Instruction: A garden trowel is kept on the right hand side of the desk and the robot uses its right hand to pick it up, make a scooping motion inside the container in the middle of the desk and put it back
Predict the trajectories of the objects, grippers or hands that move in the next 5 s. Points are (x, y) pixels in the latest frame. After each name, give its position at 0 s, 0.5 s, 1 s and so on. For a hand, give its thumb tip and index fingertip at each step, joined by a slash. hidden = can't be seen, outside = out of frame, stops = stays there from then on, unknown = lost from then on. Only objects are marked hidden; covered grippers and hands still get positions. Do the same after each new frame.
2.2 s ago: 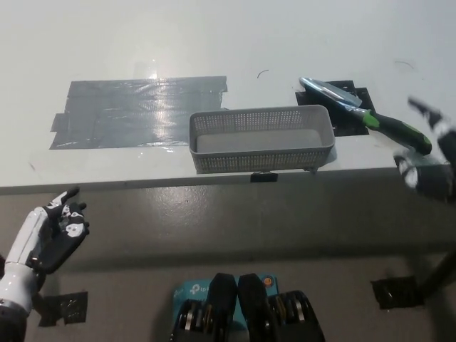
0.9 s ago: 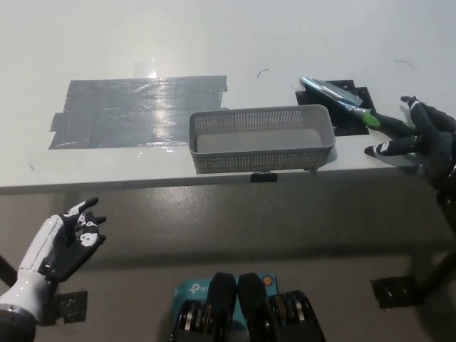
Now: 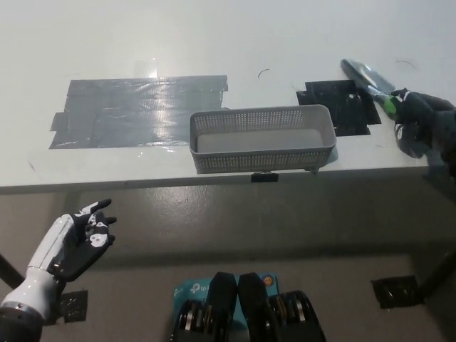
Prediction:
garden trowel with green and black handle: (391, 103) (389, 105) (388, 107) (397, 109) (417, 86) (452, 38) (410, 38) (388, 76) (364, 102) (362, 123) (361, 127)
left robot hand: (99, 213)/(110, 201) (105, 199)/(114, 186) (111, 199)/(120, 183) (118, 205)/(127, 188) (117, 209)/(126, 192) (115, 212)/(125, 194) (118, 216)/(127, 199) (120, 217)/(128, 199) (121, 211)/(129, 193) (123, 203)/(131, 185) (125, 202)/(132, 184)
right robot hand: (399, 130)/(393, 96) (403, 129)/(393, 99) (393, 133)/(391, 104) (396, 134)/(403, 105) (419, 110)/(423, 81) (455, 61)/(455, 31) (436, 65)/(419, 33) (425, 100)/(400, 69) (410, 120)/(381, 95) (410, 132)/(379, 115) (406, 130)/(374, 116)

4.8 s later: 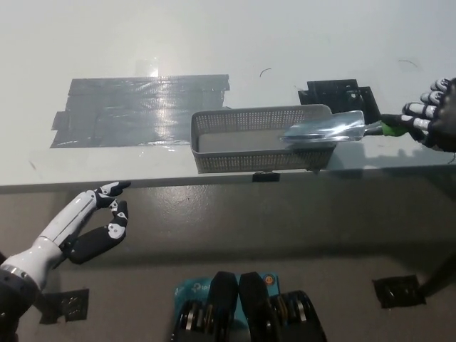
garden trowel with green and black handle: (366, 128) (353, 127) (360, 98) (367, 113) (362, 129) (343, 125) (307, 124) (276, 133) (270, 123) (292, 49) (345, 14)
left robot hand: (123, 202)/(130, 183) (128, 203)/(135, 185) (131, 204)/(138, 186) (133, 198)/(140, 179) (135, 194)/(141, 175) (141, 191)/(148, 171) (152, 186)/(158, 166) (159, 183)/(166, 163) (163, 183)/(170, 164) (161, 197)/(168, 178) (154, 211)/(161, 192)
right robot hand: (412, 133)/(380, 118) (396, 126)/(365, 115) (401, 100)/(368, 87) (406, 113)/(377, 101) (400, 130)/(370, 118) (378, 126)/(348, 113) (339, 126)/(308, 111) (309, 136)/(279, 122) (304, 130)/(276, 113) (325, 63)/(303, 42) (368, 19)/(355, 13)

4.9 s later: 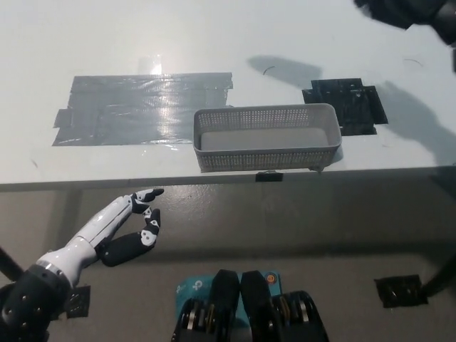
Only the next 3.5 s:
garden trowel with green and black handle: (341, 0) (363, 68) (383, 109) (381, 115) (374, 119) stops
left robot hand: (156, 209)/(163, 191) (146, 217)/(153, 199) (139, 224)/(146, 205) (138, 228)/(145, 209) (139, 229)/(146, 211) stops
right robot hand: (363, 4)/(351, 0) (387, 80)/(372, 63) (406, 128)/(392, 103) (404, 133)/(388, 105) (398, 137)/(381, 104) (406, 153)/(391, 102) (430, 205)/(425, 137) (412, 304)/(412, 248)

